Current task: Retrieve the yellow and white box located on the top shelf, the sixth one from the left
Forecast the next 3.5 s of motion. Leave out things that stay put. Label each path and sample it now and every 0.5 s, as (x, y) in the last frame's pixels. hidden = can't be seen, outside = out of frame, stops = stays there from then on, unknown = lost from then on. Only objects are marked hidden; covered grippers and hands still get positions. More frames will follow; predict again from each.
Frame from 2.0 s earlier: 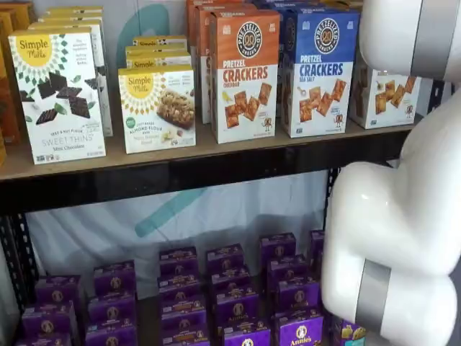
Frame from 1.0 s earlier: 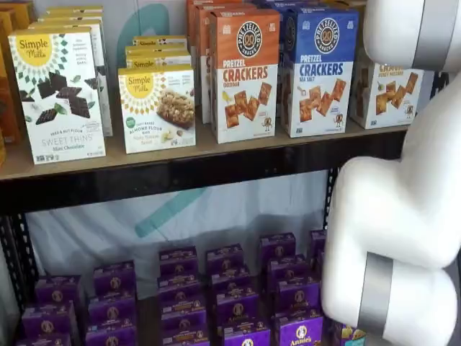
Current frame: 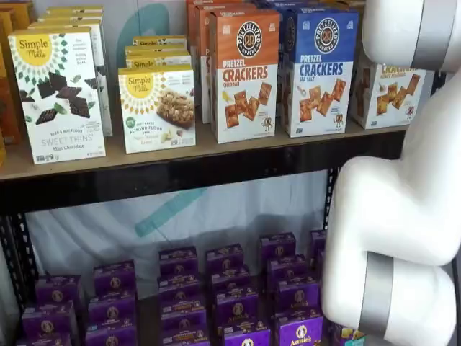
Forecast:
yellow and white pretzel crackers box: (391, 68) (392, 68) (394, 70) (396, 70) (396, 71) (397, 71) (400, 73) (405, 76)

